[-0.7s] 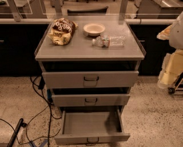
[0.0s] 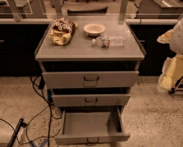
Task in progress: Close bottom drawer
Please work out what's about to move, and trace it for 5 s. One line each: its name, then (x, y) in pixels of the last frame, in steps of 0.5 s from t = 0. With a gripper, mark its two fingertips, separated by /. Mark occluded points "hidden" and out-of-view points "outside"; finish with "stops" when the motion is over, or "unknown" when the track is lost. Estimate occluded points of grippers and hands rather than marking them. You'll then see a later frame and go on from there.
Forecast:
white robot gripper with yellow fingers: (157, 40)/(161, 90) (145, 56)/(149, 104) (134, 72)/(137, 117) (128, 80)/(129, 122) (122, 88)/(121, 127) (127, 98)/(125, 135) (131, 109)/(128, 143) (129, 110)/(126, 144) (126, 117)/(121, 146) (122, 123)/(117, 145) (119, 128)/(118, 138)

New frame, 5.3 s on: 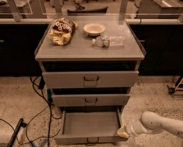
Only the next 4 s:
grey drawer with black handle: (92, 127) (92, 127) (92, 127) (92, 127) (92, 127) (92, 127) (92, 127) (91, 119) (90, 111)
white robot gripper with yellow fingers: (117, 132)/(118, 134) (115, 134)/(116, 136) (114, 136)/(115, 139) (112, 140)/(114, 142) (111, 142)/(113, 144) (111, 141)/(112, 145) (111, 138)/(108, 146) (113, 127)/(107, 142) (108, 117)/(102, 130)

